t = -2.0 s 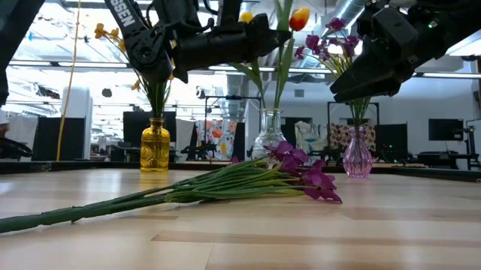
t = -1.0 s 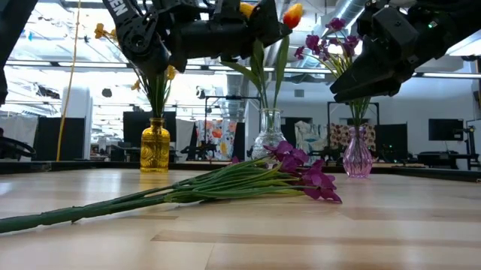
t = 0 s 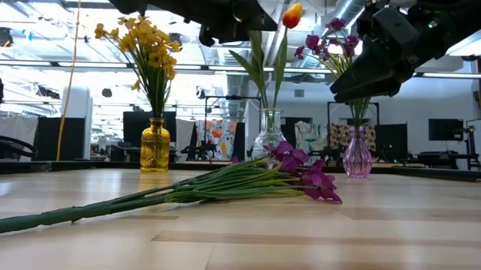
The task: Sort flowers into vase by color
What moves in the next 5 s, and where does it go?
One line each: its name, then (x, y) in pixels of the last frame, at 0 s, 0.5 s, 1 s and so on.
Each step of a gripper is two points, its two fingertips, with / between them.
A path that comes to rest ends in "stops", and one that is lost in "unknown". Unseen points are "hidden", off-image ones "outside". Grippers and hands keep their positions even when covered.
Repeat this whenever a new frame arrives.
robot's left gripper: (262, 37)/(277, 29) (246, 35)/(258, 28) (245, 24)/(256, 16) (233, 23)/(242, 13) (205, 52)/(213, 27) (191, 90)/(205, 58) (210, 155)/(231, 130) (220, 154)/(241, 127) (219, 181)/(244, 154) (203, 192)/(224, 172) (215, 184)/(236, 163)

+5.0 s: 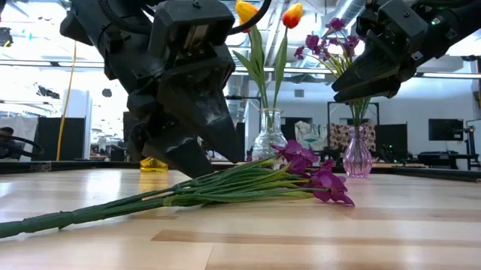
purple flower bunch with thick green stem: (214, 189) (216, 189) (218, 188) (219, 188) (232, 170) (241, 91) (229, 32) (225, 5) (214, 9) (249, 9) (263, 10)
robot's left gripper: (215, 184)/(236, 163) (216, 183)/(238, 161) (228, 204)/(253, 185) (229, 204)/(237, 199) (241, 191)/(242, 191) (250, 98)/(250, 98) (233, 36)/(233, 36) outside outside outside outside
robot's right gripper: (333, 90)/(336, 101) (333, 90)/(336, 101) (332, 88)/(335, 99) (331, 86)/(334, 98) (330, 84)/(333, 96) (329, 77)/(331, 92) (331, 61)/(329, 83) (329, 37)/(324, 65) outside outside outside

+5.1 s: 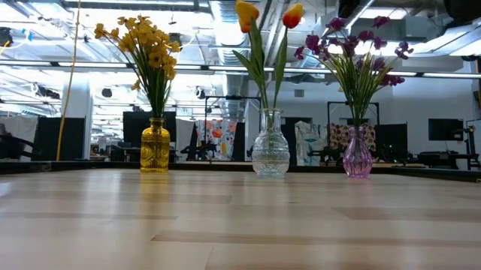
purple flower bunch with thick green stem: (266, 11) (295, 27) (313, 19) (329, 16) (345, 13) (359, 12) (363, 14) (367, 16) (371, 19) (376, 25) (385, 35)
robot's left gripper: outside outside outside outside outside outside (322, 21)/(340, 2) (321, 25)/(339, 7) (321, 25)/(339, 8) (318, 34)/(336, 17) (318, 34)/(336, 17)
robot's right gripper: outside outside outside outside outside outside outside outside outside outside (372, 2)/(372, 2)

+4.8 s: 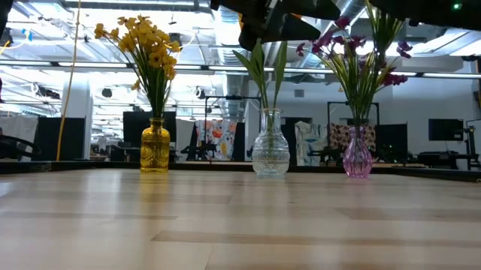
purple flower bunch with thick green stem: (383, 32) (386, 39) (378, 52) (373, 62) (371, 67) (369, 70) (368, 76) (367, 77) stops
robot's right gripper: outside (376, 1)/(376, 1) (367, 13)/(368, 13) (357, 28)/(358, 29) (354, 38)/(355, 38) (353, 42)/(354, 43) (351, 50)/(358, 50) (348, 58)/(358, 59) (348, 67)/(359, 68) (346, 61)/(358, 63) (346, 61)/(357, 64)

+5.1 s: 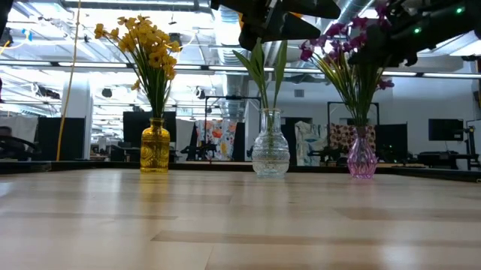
robot's left gripper: (318, 33)/(336, 16) (318, 33)/(336, 16) (318, 33)/(336, 16) (318, 33)/(336, 16) (318, 31)/(335, 12) (317, 26)/(335, 8) (317, 26)/(335, 8) (317, 26)/(335, 8) (317, 26)/(335, 8) (317, 26)/(335, 8) (303, 4)/outside
robot's right gripper: (347, 61)/(358, 64) (353, 61)/(364, 65) (352, 50)/(363, 57) (354, 54)/(365, 60) (353, 54)/(362, 60) (359, 66)/(368, 71) (368, 61)/(377, 68) (377, 69)/(386, 77) (378, 69)/(387, 76) (396, 61)/(407, 70) (411, 46)/(419, 58)

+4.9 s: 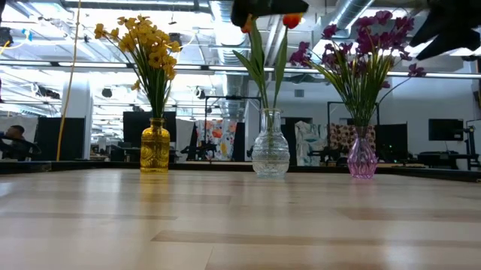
robot's left gripper: (311, 12)/outside outside outside (151, 17)/outside (138, 34)/(130, 19) (133, 49)/(126, 36) (127, 50)/(121, 39) (127, 55)/(123, 47) (127, 69)/(125, 63) stops
robot's right gripper: (407, 48)/(415, 60) (429, 33)/(434, 45) (425, 14)/(425, 14) (389, 33)/(389, 33) (388, 43)/(388, 43) (396, 37)/(396, 38) (382, 50)/(381, 50) (370, 66)/(370, 66) (368, 84)/(368, 84) stops

